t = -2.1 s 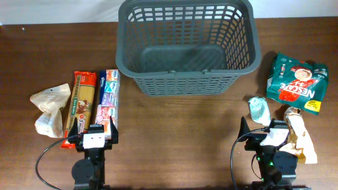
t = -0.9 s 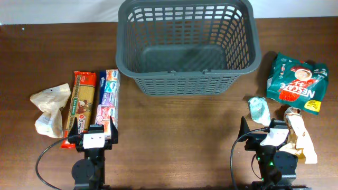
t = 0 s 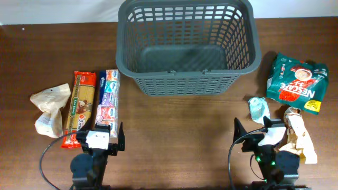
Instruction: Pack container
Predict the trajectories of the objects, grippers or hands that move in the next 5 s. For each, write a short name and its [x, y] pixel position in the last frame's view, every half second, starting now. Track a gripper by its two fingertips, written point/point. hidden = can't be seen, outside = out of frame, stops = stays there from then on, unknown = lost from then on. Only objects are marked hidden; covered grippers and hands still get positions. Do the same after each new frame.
green Nescafe coffee bag: [297, 83] [297, 83] [297, 83] [297, 83] [297, 83] [297, 83] [294, 82] [291, 81] [293, 82] [300, 77] [307, 72]
robot's left gripper: [92, 120]/[120, 122] [60, 94]/[93, 93] [55, 82]/[85, 81] [59, 84]/[88, 82] stops
robot's right gripper: [237, 118]/[263, 116] [260, 85]/[295, 85] [306, 67]/outside [310, 66]/[336, 83] [305, 62]/[327, 76] [307, 72]/[327, 86] [296, 84]/[304, 90] [300, 88]/[300, 88] [303, 89]/[303, 90] [303, 90]/[303, 90] [321, 71]/[321, 71]

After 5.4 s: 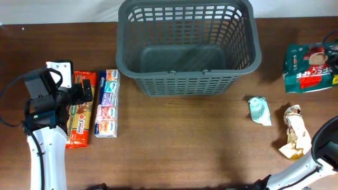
green Nescafe coffee bag: [312, 68] [292, 44] [262, 13] [200, 29] [195, 45] [199, 49] stops
crumpled cream and brown pouch: [298, 136] [298, 136] [298, 136] [298, 136] [298, 136] [298, 136] [298, 136] [298, 136] [298, 135] [298, 134] [307, 110]
robot's right gripper: [327, 62]/[328, 62] [336, 18]/[336, 18] outside [203, 16]/[203, 16] [194, 39]/[195, 39] [190, 39]/[205, 35] [282, 7]/[310, 7] [322, 77]/outside [297, 120]/[317, 133] [290, 130]/[310, 140] [289, 139]/[294, 141]

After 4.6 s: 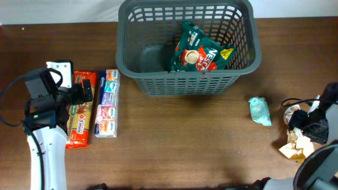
green Nescafe coffee bag: [200, 51] [200, 51] [200, 51] [200, 51] [200, 52] [198, 55] [196, 57] stops
crumpled cream and brown pouch: [298, 134] [309, 104] [320, 74] [288, 26] [210, 27] [171, 48] [154, 63] stops
robot's right gripper: [289, 130]/[309, 140] [292, 140]/[292, 140] [305, 99]/[305, 99] [292, 15]/[292, 15] [199, 23]/[199, 22] [174, 53]/[180, 47] [222, 24]/[236, 15] [308, 65]/[325, 68] [263, 100]/[280, 102] [256, 109]/[273, 110] [260, 113]/[261, 113]

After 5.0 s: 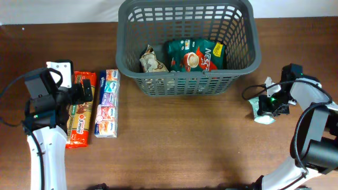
small mint green packet: [261, 110] [273, 81] [272, 21] [190, 22] [178, 46] [164, 64] [162, 66] stops
robot's left gripper: [59, 84]/[88, 82] [59, 84]/[88, 82] [59, 84]/[88, 82] [59, 84]/[88, 82] [59, 84]/[88, 82] [59, 84]/[88, 82] [59, 84]/[88, 82] [62, 83]/[90, 82] [52, 97]/[80, 93] [90, 100]/[113, 100] [105, 104]/[118, 104]
robot's right gripper: [260, 113]/[261, 113] [276, 81]/[277, 81] [266, 19]/[267, 18] [186, 29]/[187, 28] [176, 49]/[178, 47] [194, 36]/[208, 24] [331, 23]/outside [328, 42]/outside stops

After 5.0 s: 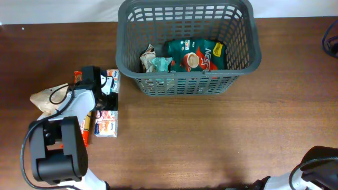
multicolour tissue multipack: [108, 103] [102, 92] [91, 40] [173, 20] [186, 43] [182, 50] stops
orange spaghetti packet: [80, 109] [80, 109] [80, 109] hidden [80, 109] [80, 109] [80, 109] [80, 109] [80, 109] [81, 109] [69, 81]
robot's left gripper: [106, 104]/[117, 104] [105, 93]/[109, 93] [82, 17]/[89, 18] [172, 17]/[174, 24] [188, 44]/[188, 49] [166, 8]/[180, 36] [80, 16]/[111, 38] [58, 96]/[87, 98] [72, 104]/[96, 107] [73, 106]/[96, 108] [82, 105]/[84, 105]

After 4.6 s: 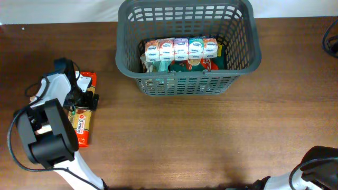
orange spaghetti packet: [81, 109] [68, 76] [55, 43] [92, 35] [140, 43] [180, 51] [178, 51] stops
robot's left gripper: [74, 106]/[96, 108] [82, 104]/[83, 104] [54, 39]/[56, 39] [158, 2]/[159, 5] [183, 33]/[183, 35] [175, 16]/[183, 43] outside/[114, 14] [12, 62]/[50, 68] [25, 99]/[52, 96] [39, 111]/[62, 109] [48, 116]/[66, 116]

